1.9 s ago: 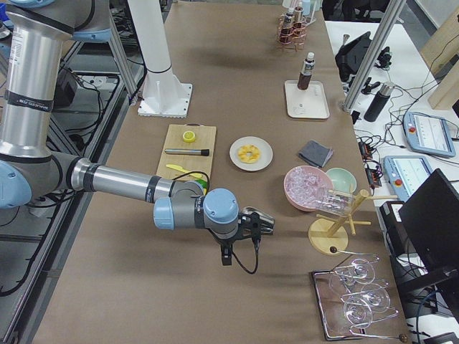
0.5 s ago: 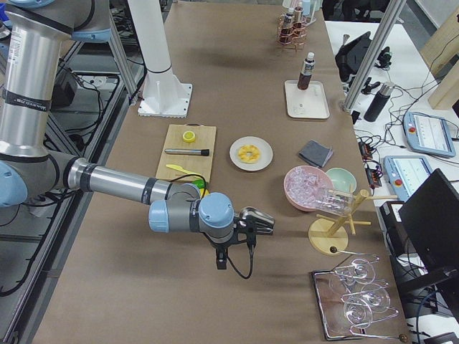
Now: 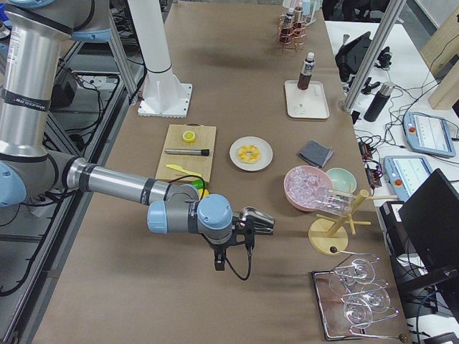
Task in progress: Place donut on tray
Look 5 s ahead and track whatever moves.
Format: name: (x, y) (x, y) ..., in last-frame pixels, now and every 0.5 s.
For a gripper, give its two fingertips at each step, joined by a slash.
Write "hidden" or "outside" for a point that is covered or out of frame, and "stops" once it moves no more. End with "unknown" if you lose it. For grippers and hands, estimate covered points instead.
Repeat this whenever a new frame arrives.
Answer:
black gripper: (219, 270)/(220, 267) (220, 270)/(221, 266) (221, 270)/(222, 266) (226, 265)/(226, 262) (238, 252)/(238, 248) (258, 208)/(258, 205) (260, 185)/(259, 182) (256, 182)/(255, 179) (253, 179)/(253, 176) (254, 176)/(253, 174) (255, 173)/(253, 172)

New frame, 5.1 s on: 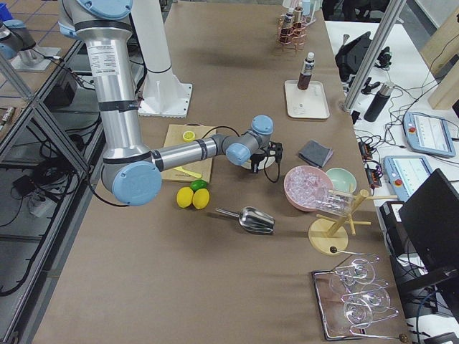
white round plate: (255, 153) (261, 145) (278, 125) (293, 109) (302, 100) stops
black gripper: (255, 173)/(253, 171) (261, 163)/(259, 162) (274, 144)/(271, 143) (286, 124)/(284, 123) (292, 111)/(289, 109) (291, 105)/(289, 103) (287, 107)/(285, 105) (285, 111)/(282, 109) (283, 116)/(280, 114) (269, 147)/(266, 145) (256, 183)/(254, 181)

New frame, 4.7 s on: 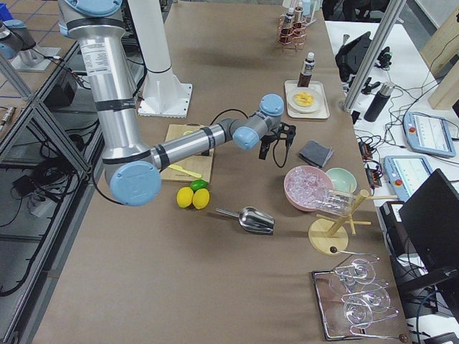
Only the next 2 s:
black gripper: (263, 159)/(260, 158) (251, 198)/(250, 195) (241, 233)/(240, 230) (237, 245)/(237, 242) (233, 257)/(234, 253)

